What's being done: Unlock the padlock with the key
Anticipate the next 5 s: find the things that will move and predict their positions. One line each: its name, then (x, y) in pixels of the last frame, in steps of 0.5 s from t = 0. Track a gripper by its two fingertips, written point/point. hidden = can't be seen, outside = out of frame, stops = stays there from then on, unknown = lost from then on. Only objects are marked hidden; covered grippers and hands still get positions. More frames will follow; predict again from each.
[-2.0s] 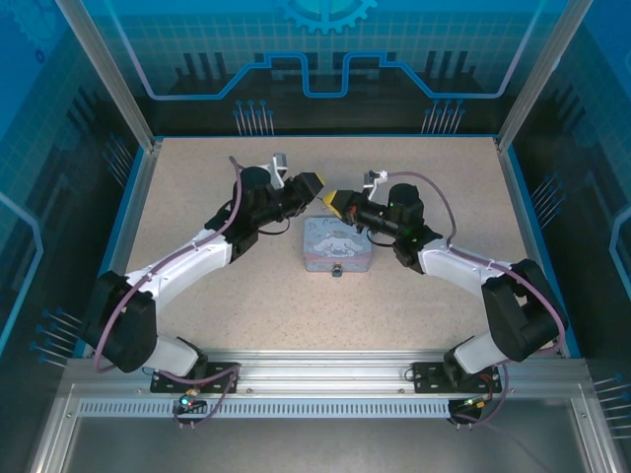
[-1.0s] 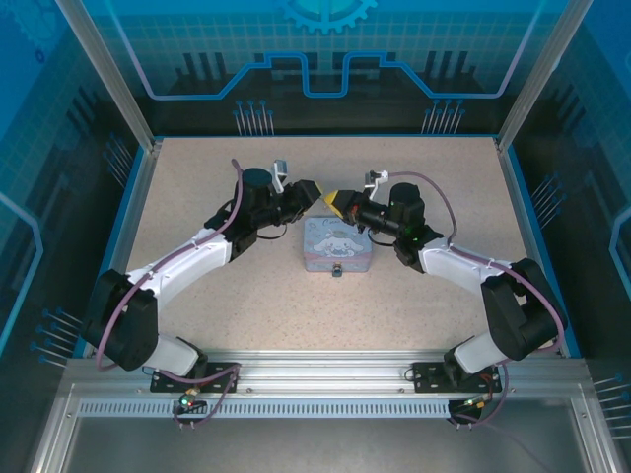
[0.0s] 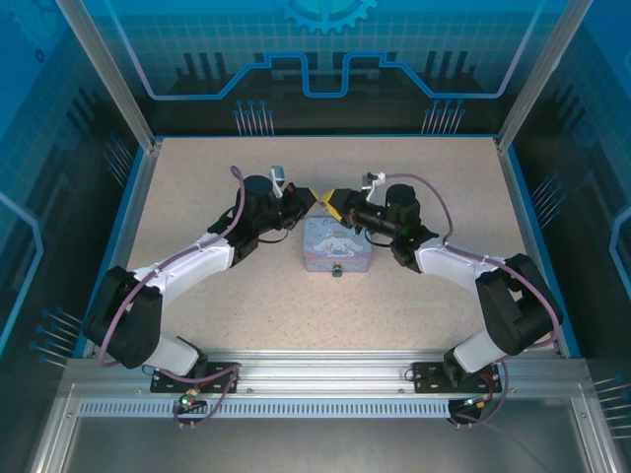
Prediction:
small silver key: (319, 202) (314, 201) (313, 201) (311, 200) (308, 198) (305, 197) (306, 199) (326, 206) (351, 213) (356, 218) (332, 220)
robot's left gripper: (316, 197)/(316, 197) (310, 194)/(310, 194) (308, 196)/(308, 196) (306, 194)/(306, 194) (303, 193)/(304, 193) (301, 193)/(301, 192) (298, 195)/(301, 190) (279, 209)/(299, 191) (288, 260)/(315, 252) (293, 265)/(317, 258) (312, 232)/(324, 219)
robot's right gripper: (324, 198)/(325, 202) (318, 202)/(319, 206) (316, 200)/(317, 203) (314, 200)/(315, 204) (310, 198)/(311, 201) (309, 199)/(310, 200) (309, 199)/(309, 199) (333, 209)/(333, 209) (370, 215)/(370, 215) (366, 221)/(366, 221) (337, 219)/(337, 219)

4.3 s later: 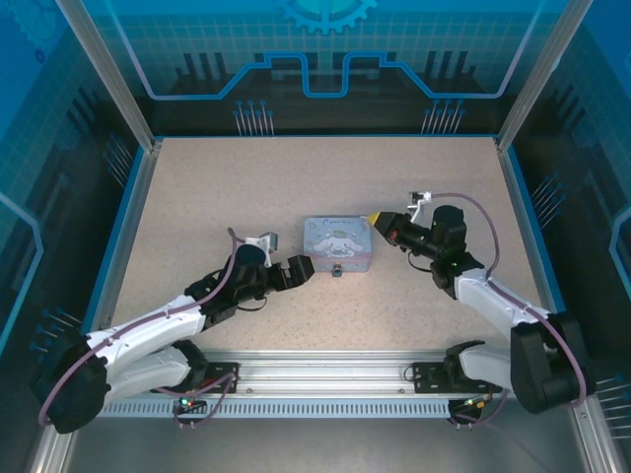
small silver key: (366, 217) (342, 219) (330, 219) (327, 218) (326, 217) (328, 217) (330, 216) (330, 215) (331, 214) (340, 212) (348, 215)
robot's left gripper: (287, 272)/(312, 265) (301, 246)/(321, 233) (316, 224)/(323, 214) (322, 215)/(325, 210) (323, 211)/(323, 211) (324, 212)/(324, 212) (327, 211)/(327, 211) (328, 210)/(328, 210) (330, 207)/(330, 207) (316, 212)/(330, 198) (297, 244)/(325, 237)
robot's right gripper: (370, 218)/(370, 218) (347, 223)/(347, 223) (336, 219)/(336, 219) (330, 220)/(330, 220) (330, 218)/(330, 218) (332, 216)/(334, 218) (334, 216)/(334, 217) (335, 216)/(335, 216) (336, 215)/(336, 215) (340, 216)/(340, 216) (354, 218)/(354, 218)

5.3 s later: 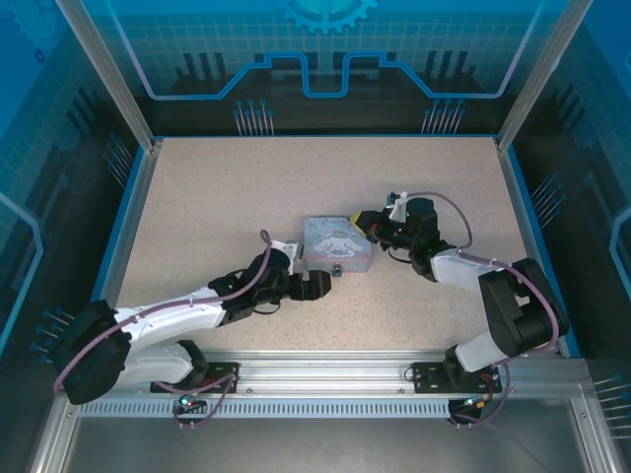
blue and pink tin box: (337, 244) (337, 244) (339, 240) (341, 236) (341, 233) (342, 233) (346, 234) stops
robot's left gripper: (302, 278)/(329, 280) (321, 284)/(347, 293) (328, 270)/(354, 280) (337, 265)/(361, 273) (336, 260)/(355, 262) (339, 263)/(355, 263) (342, 262)/(356, 261) (344, 263)/(359, 263) (350, 268)/(364, 268) (349, 265)/(362, 263) (349, 264)/(358, 262)

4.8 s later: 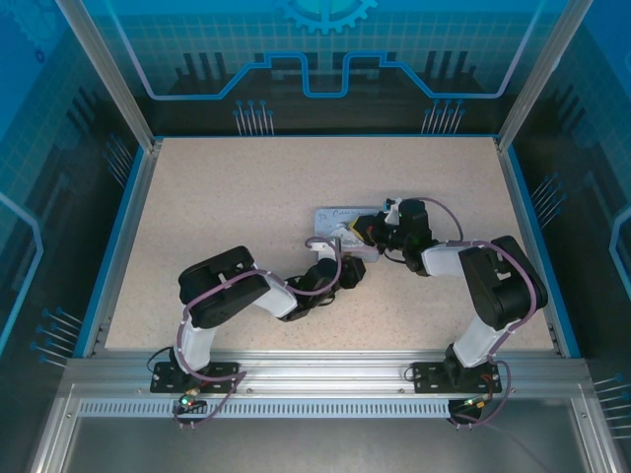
blue and pink tin box: (347, 235) (347, 235) (347, 235) (346, 236) (344, 236) (342, 232) (341, 229) (339, 226) (330, 221) (323, 217) (325, 217)
small metal padlock: hidden hidden hidden hidden hidden hidden (344, 250) (342, 246) (334, 237) (328, 229) (326, 229)
small silver key: (347, 226) (347, 226) (347, 225) (348, 219) (353, 200) (365, 216) (368, 249) (359, 257) (345, 248) (341, 242) (341, 237)
robot's left gripper: (350, 264)/(361, 263) (349, 263)/(357, 262) (351, 263)/(355, 262) (355, 266)/(357, 266) (347, 264)/(349, 264) (340, 256)/(342, 255) (343, 252)/(344, 250) (342, 249)/(344, 247) (334, 237)/(336, 235) (326, 229)/(327, 227) (325, 227)/(326, 225)
robot's right gripper: (351, 225)/(351, 225) (351, 225)/(351, 225) (350, 224)/(350, 224) (350, 223)/(350, 223) (355, 192)/(355, 192) (372, 226)/(372, 226) (377, 262)/(377, 262) (361, 256)/(361, 256) (350, 245)/(350, 245) (343, 244)/(343, 244) (343, 240)/(343, 240)

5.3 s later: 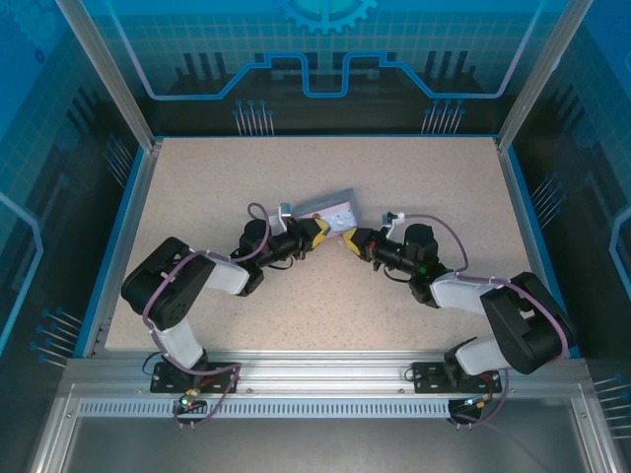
small silver key: (341, 235) (337, 236) (336, 235) (333, 233) (331, 233) (330, 235) (335, 236) (336, 234) (333, 232) stops
robot's right gripper: (345, 235)/(345, 235) (341, 238)/(341, 238) (340, 237)/(340, 237) (338, 233)/(338, 233) (335, 234)/(335, 234) (334, 235)/(334, 235) (342, 238)/(342, 238) (339, 232)/(339, 232) (337, 234)/(337, 234) stops

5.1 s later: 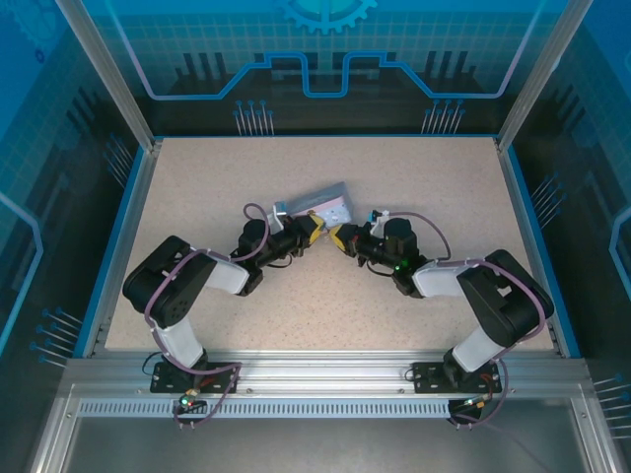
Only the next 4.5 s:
robot's left gripper: (322, 225)/(322, 223) (321, 224)/(321, 222) (319, 222)/(319, 220) (318, 221)/(318, 219) (313, 219)/(314, 217) (321, 231)/(321, 229) (321, 232)/(321, 229) (322, 234)/(323, 231) stops
robot's right gripper: (332, 232)/(332, 232) (332, 230)/(332, 230) (331, 225)/(331, 225) (325, 224)/(325, 224) (320, 222)/(320, 222) (323, 218)/(327, 234) (338, 232)/(353, 243) (333, 241)/(345, 235) (329, 247)/(341, 239) (328, 247)/(338, 240)

